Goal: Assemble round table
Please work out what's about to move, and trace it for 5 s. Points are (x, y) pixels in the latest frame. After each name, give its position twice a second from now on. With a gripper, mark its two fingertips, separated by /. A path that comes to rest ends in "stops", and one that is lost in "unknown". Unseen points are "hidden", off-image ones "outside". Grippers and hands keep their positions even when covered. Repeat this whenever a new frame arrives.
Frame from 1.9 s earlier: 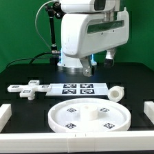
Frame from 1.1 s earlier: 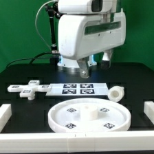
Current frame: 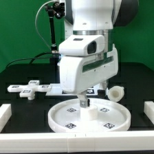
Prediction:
white round tabletop: (89, 117) (89, 117) (89, 117) (88, 118) (90, 118) (100, 120) (109, 119) (111, 119) stops
gripper: (87, 105)/(101, 97) (81, 117)/(95, 107) (81, 119)/(94, 109) (84, 117)/(93, 111) (84, 117)/(93, 111) (97, 119)/(106, 112) (106, 119)/(115, 112) (103, 112)/(116, 103) (103, 90)/(119, 84) (102, 90)/(121, 86) (98, 86)/(124, 84)

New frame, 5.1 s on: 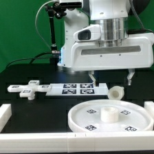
white cylindrical table leg: (116, 93) (116, 93) (116, 93) (116, 93) (116, 93) (116, 93) (116, 93) (115, 93) (113, 89) (111, 73) (108, 72)
gripper: (100, 86)/(125, 85) (102, 86)/(127, 87) (101, 91)/(123, 92) (99, 89)/(122, 90) (103, 84)/(126, 86) (104, 90)/(127, 90) (105, 94)/(128, 94) (106, 95)/(125, 96) (109, 95)/(123, 95) (104, 72)/(119, 71) (103, 76)/(118, 73)

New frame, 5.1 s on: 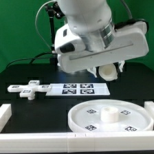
white cylindrical table leg: (108, 72) (108, 75) (108, 79) (102, 83) (110, 85) (110, 88) (109, 90) (109, 93) (109, 94) (110, 95) (110, 96)
gripper: (101, 76)/(117, 73) (100, 78)/(116, 75) (99, 79)/(117, 76) (93, 78)/(111, 77) (101, 80)/(119, 78) (101, 82)/(119, 81) (101, 84)/(119, 82) (100, 87)/(118, 85) (100, 90)/(118, 89) (97, 91)/(122, 90) (92, 81)/(121, 79)

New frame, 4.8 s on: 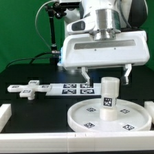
gripper: (94, 87)/(122, 86) (92, 76)/(121, 74) (95, 81)/(123, 78) (96, 85)/(124, 80) (100, 86)/(127, 83) (96, 87)/(123, 83) (100, 86)/(119, 83) (101, 86)/(118, 84) (102, 85)/(119, 85) (105, 84)/(118, 87) (108, 84)/(117, 87)

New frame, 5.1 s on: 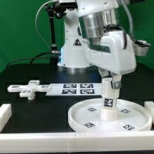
gripper: (109, 84)/(116, 87) (113, 84)/(112, 88) (113, 83)/(111, 90) (111, 84)/(120, 90) (105, 85)/(126, 87) (101, 87)/(128, 85) (99, 89)/(127, 83) (100, 90)/(123, 82) (104, 92)/(119, 83) (106, 93)/(112, 84) (111, 94)/(108, 84)

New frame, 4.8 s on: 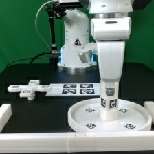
gripper: (111, 93)/(110, 84) (113, 94)/(106, 85) (113, 93)/(107, 87) (112, 93)/(108, 87) (109, 93)/(111, 87) (105, 92)/(115, 88) (102, 92)/(117, 89) (100, 91)/(118, 90) (102, 90)/(119, 91) (103, 89)/(118, 92) (109, 88)/(118, 93)

